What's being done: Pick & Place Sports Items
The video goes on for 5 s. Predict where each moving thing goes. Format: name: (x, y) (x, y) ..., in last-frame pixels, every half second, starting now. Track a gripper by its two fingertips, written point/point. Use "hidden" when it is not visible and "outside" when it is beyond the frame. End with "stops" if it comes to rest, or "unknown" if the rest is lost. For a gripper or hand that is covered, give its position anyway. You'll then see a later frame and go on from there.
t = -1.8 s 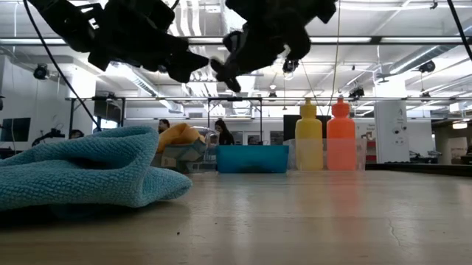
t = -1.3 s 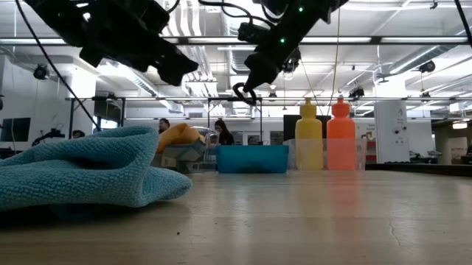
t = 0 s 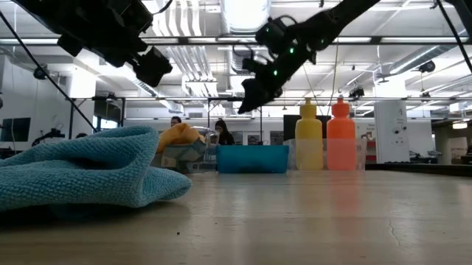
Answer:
blue microfiber towel: (83, 175) (83, 175) (83, 175) (83, 175) (83, 175) (83, 177) (87, 178) (114, 168) (194, 140) (199, 130) (204, 121)
robot's left gripper: (170, 70)/(144, 49) (161, 95)/(139, 79) (157, 97)/(133, 79) (128, 114)/(92, 93) (119, 115)/(79, 93) (120, 115)/(80, 93) (120, 114)/(80, 92) (120, 114)/(80, 93) (120, 114)/(79, 93) (120, 115)/(78, 95) (135, 97)/(93, 78)
robot's right gripper: (237, 112)/(244, 110) (227, 51)/(219, 72) (169, 43)/(184, 79) (107, 109)/(143, 139) (119, 118)/(134, 131) (129, 137)/(144, 147) (148, 160)/(157, 165) (178, 123)/(178, 123) (212, 40)/(212, 40) (219, 30)/(219, 30) (222, 36)/(222, 36)

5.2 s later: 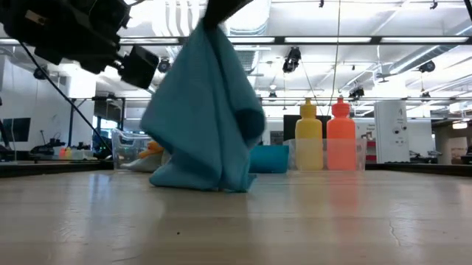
blue microfiber towel: (206, 118) (189, 104) (177, 88) (201, 79) (192, 74) (191, 80) (185, 74) (180, 69) (175, 66) (173, 72) (171, 90)
robot's left gripper: (151, 72)/(111, 53) (137, 31)/(80, 4) (134, 60)/(81, 36) (159, 78)/(128, 63) (154, 38)/(125, 28) (148, 43)/(131, 50) (145, 58)/(134, 70) (146, 54)/(140, 66) (151, 71)/(145, 87) (150, 61)/(151, 75) (151, 57)/(151, 72)
robot's right gripper: (207, 28)/(207, 28) (185, 15)/(185, 15) outside outside outside (196, 15)/(196, 15) (193, 7)/(193, 7) outside outside (187, 5)/(187, 5) (189, 24)/(189, 24)

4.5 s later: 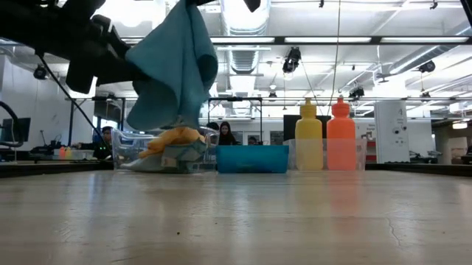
blue microfiber towel: (173, 72) (171, 90) (167, 90) (168, 90) (162, 91) (147, 105) (141, 111) (134, 117) (128, 122) stops
robot's left gripper: (150, 61)/(151, 75) (151, 57)/(151, 72) (150, 49)/(143, 61) (149, 53)/(143, 63) (146, 54)/(146, 54) (138, 41)/(138, 41) (135, 46)/(135, 46) (135, 48)/(135, 48) (135, 49)/(135, 49) (134, 51)/(134, 51) (133, 53)/(133, 53)
robot's right gripper: (187, 5)/(187, 5) (189, 24)/(189, 24) (187, 24)/(187, 24) (187, 24)/(187, 24) (189, 32)/(189, 32) (185, 37)/(188, 39) (190, 52)/(205, 64) (193, 114)/(211, 121) (170, 159)/(190, 159) (157, 152)/(178, 151) (174, 156)/(174, 156)

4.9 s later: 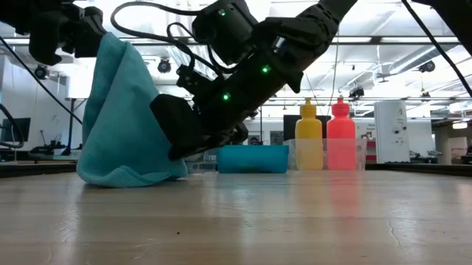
blue microfiber towel: (127, 123) (141, 113) (157, 107) (176, 109) (167, 116) (156, 115) (146, 114) (141, 126) (149, 150) (156, 163) (158, 165)
robot's left gripper: (134, 53)/(133, 53) (132, 52)/(132, 52) (134, 37)/(134, 37) (142, 42)/(142, 43) (136, 67)/(135, 67) (128, 67)/(120, 67) (118, 68)/(81, 61) (99, 75)/(30, 57) (99, 75)/(20, 55) (98, 76)/(20, 56) (96, 79)/(16, 60)
robot's right gripper: (170, 156)/(172, 156) (196, 115)/(196, 115) (217, 68)/(217, 68) (230, 52)/(230, 52) (236, 52)/(236, 53) (238, 54)/(238, 54) (237, 54)/(237, 54) (235, 68)/(235, 68) (234, 69)/(234, 69) (254, 123)/(254, 123) (244, 107)/(244, 107)

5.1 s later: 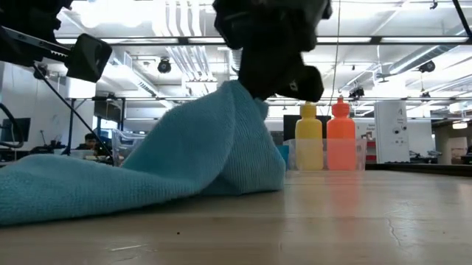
blue microfiber towel: (159, 166) (163, 167) (167, 167) stops
robot's left gripper: (95, 80)/(15, 61) (89, 86)/(5, 68) (88, 87)/(3, 68) (88, 86)/(3, 67) (79, 85)/outside (80, 86)/outside (79, 84)/outside (110, 21)/(36, 4) (93, 21)/outside (30, 72)/outside (126, 99)/(62, 85)
robot's right gripper: (238, 111)/(238, 111) (230, 123)/(230, 123) (254, 141)/(254, 141) (258, 161)/(259, 161) (256, 160)/(261, 162) (241, 143)/(259, 150) (280, 153)/(298, 157) (287, 121)/(301, 129) (271, 61)/(284, 59) (269, 17)/(285, 22) outside/(293, 9)

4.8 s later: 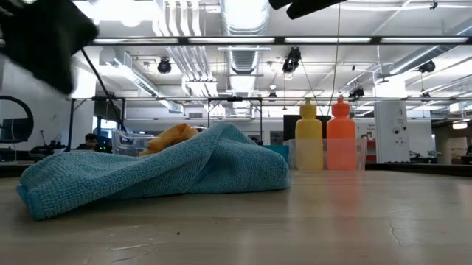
blue microfiber towel: (165, 169) (165, 169) (165, 169) (166, 169) (168, 169) (171, 168) (145, 158) (135, 150) stops
robot's left gripper: (66, 96)/outside (133, 125)/(63, 119) (114, 126)/outside (100, 154)/outside (118, 163)/(35, 230) (100, 179)/(56, 215) (92, 163)/(87, 165) (114, 116)/(112, 115) (110, 111)/(110, 111) (116, 111)/(115, 110) (114, 113)/(114, 113)
robot's right gripper: (272, 8)/(287, 17) outside outside outside (328, 5)/(331, 14) (328, 11)/(327, 13) (341, 24)/(334, 23) (342, 27)/(335, 25) (327, 36)/(324, 33) (272, 100)/(276, 94) (267, 118)/(267, 117)

